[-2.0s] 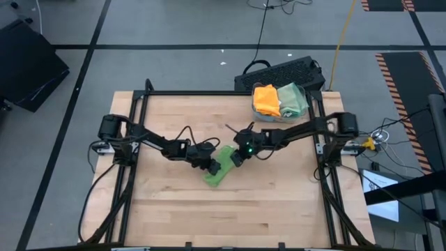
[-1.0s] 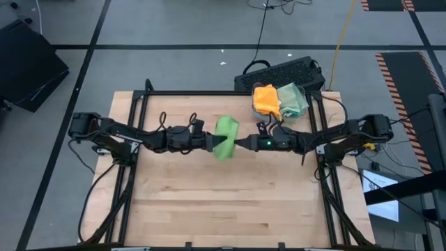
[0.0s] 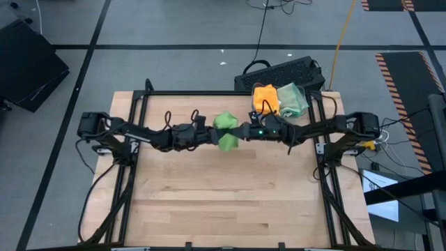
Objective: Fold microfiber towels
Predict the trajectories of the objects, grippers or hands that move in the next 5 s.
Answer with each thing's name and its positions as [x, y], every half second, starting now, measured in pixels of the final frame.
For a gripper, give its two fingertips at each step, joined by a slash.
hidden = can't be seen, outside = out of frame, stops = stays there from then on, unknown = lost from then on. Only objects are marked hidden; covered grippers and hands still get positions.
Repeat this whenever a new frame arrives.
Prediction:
bright green microfiber towel: [226, 132] [241, 122] [257, 112] [271, 104] [278, 102] [286, 101] [290, 101] stops
robot's right gripper: [226, 130]/[227, 131] [230, 123]/[230, 123] [244, 115]/[244, 116] [271, 96]/[271, 97] [286, 98]/[287, 99] [290, 99]/[292, 99] [293, 96]/[301, 96] [283, 82]/[286, 82] [286, 95]/[286, 95] [289, 86]/[289, 86] [288, 105]/[288, 105]

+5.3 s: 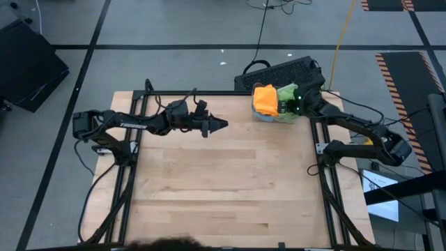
robot's left gripper: [228, 124]/[228, 125] [213, 115]/[215, 118] [202, 111]/[204, 115] [198, 128]/[199, 133] [195, 144]/[196, 149] [195, 146]/[195, 148] [193, 149]/[193, 150] [189, 150]/[189, 151] [185, 149]/[185, 149] [182, 146]/[182, 146] [178, 145]/[178, 146]
robot's right gripper: [286, 103]/[286, 103] [285, 90]/[285, 90] [285, 85]/[285, 85] [294, 103]/[294, 103] [288, 126]/[288, 126] [280, 132]/[280, 132] [278, 136]/[278, 136] [278, 139]/[278, 139] [278, 142]/[278, 142] [278, 146]/[278, 146] [278, 147]/[278, 147]

